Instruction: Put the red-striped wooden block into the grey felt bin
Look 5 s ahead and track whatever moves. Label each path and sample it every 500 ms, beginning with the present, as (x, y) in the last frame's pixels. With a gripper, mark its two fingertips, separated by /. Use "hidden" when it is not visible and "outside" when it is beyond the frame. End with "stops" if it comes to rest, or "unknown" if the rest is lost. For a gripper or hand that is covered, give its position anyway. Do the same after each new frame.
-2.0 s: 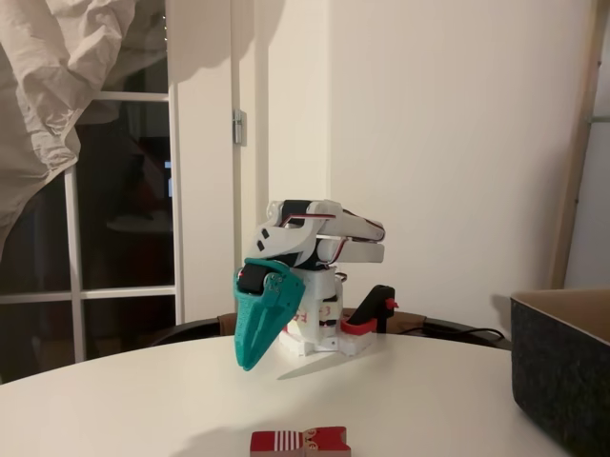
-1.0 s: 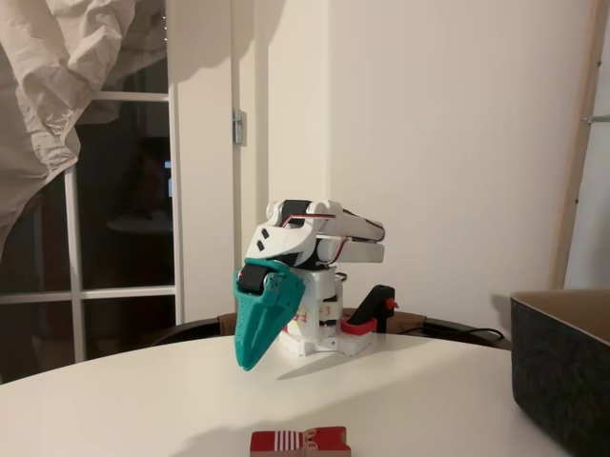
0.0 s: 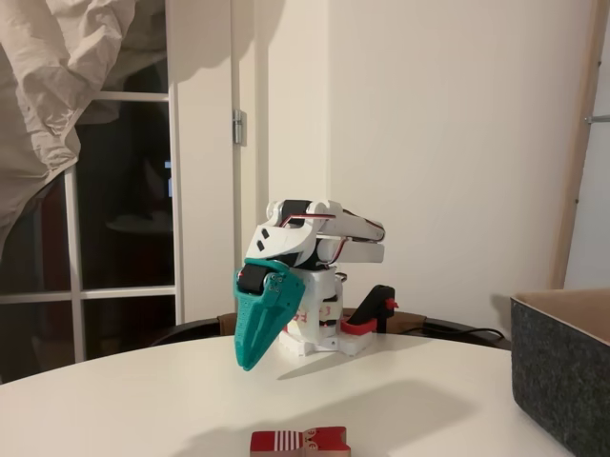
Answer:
gripper: (207, 318)/(207, 318) (207, 318)/(207, 318) (214, 260)/(214, 260) (255, 133)/(256, 133) (284, 156)/(285, 154) (284, 327)/(295, 317) (301, 385)/(315, 383) (307, 426)/(340, 429) outside outside outside

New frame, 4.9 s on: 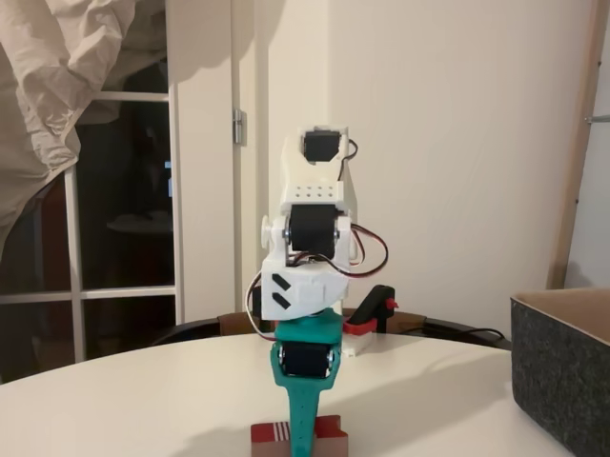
red-striped wooden block: (299, 441) (302, 441) (282, 432) (254, 348) (274, 227) (414, 204) (553, 182) hidden hidden hidden hidden
gripper: outside outside outside (238, 331)/(248, 320) (276, 144)/(289, 123) (445, 33)/(457, 13) outside outside outside outside outside

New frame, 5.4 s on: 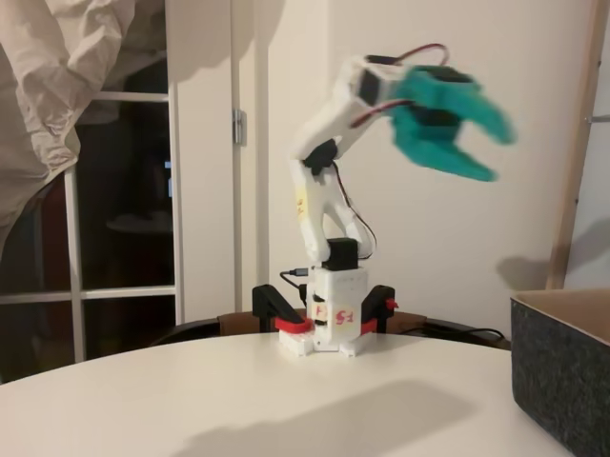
gripper: (535, 53)/(547, 33) (263, 88)/(263, 88) (189, 255)/(189, 254) (197, 267)/(197, 267) (182, 276)/(182, 276) (195, 307)/(195, 307) stops

